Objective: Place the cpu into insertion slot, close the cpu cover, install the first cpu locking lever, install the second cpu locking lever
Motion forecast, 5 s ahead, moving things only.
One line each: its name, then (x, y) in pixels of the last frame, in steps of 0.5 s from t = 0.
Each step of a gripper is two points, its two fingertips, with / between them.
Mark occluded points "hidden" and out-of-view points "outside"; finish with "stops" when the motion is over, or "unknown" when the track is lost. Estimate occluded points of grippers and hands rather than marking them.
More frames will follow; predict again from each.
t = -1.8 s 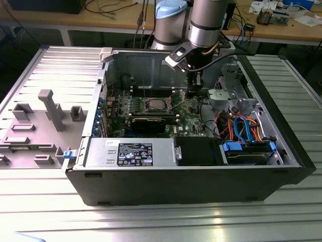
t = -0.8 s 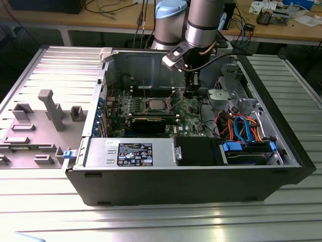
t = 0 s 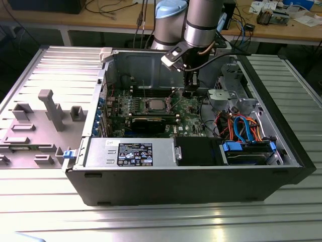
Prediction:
gripper: (186, 99)/(186, 98) (186, 99)/(186, 98) (186, 99)/(186, 98) (183, 98)/(183, 98) (182, 98)/(182, 98) (180, 98)/(180, 98) (179, 98)/(179, 98) (178, 98)/(178, 98) (177, 98)/(177, 98) stops

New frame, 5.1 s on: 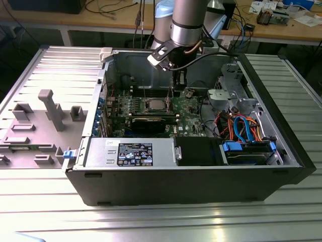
metal CPU socket cover: (170, 97) (166, 99) (162, 101) (159, 103) stops
gripper: (175, 98)/(175, 98) (174, 98)/(174, 98) (173, 98)/(173, 98) (172, 98)/(172, 98) (171, 98)/(171, 98) (168, 98)/(168, 98) (166, 98)/(166, 98) (166, 98)/(166, 98) (164, 98)/(164, 98) (159, 98)/(159, 98) (158, 98)/(158, 98)

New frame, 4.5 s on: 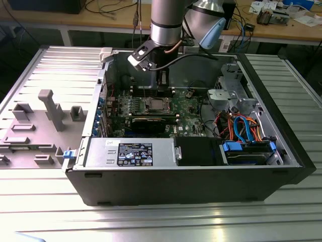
gripper: (159, 98)/(159, 98) (158, 98)/(158, 98) (156, 98)/(156, 98) (156, 99)/(156, 99) (154, 101)/(154, 100) (153, 102)/(153, 102) (150, 104)/(150, 104) (148, 105)/(148, 105) stops

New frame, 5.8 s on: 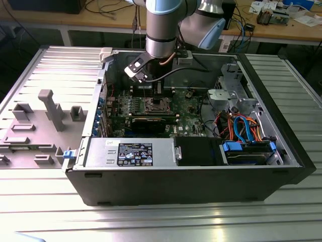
gripper: (154, 105)/(154, 105) (157, 105)/(157, 105) (157, 105)/(157, 105) (157, 105)/(157, 105) (157, 105)/(157, 104) (158, 102)/(157, 102) (158, 99)/(158, 99) stops

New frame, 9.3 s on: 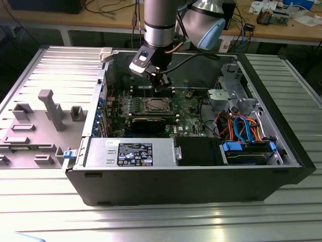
gripper: (155, 98)/(155, 98) (155, 98)/(155, 98) (155, 98)/(155, 98) (155, 98)/(155, 98) (155, 98)/(155, 98) (155, 98)/(155, 98) (156, 98)/(155, 98) (156, 93)/(156, 93) (156, 91)/(156, 90) stops

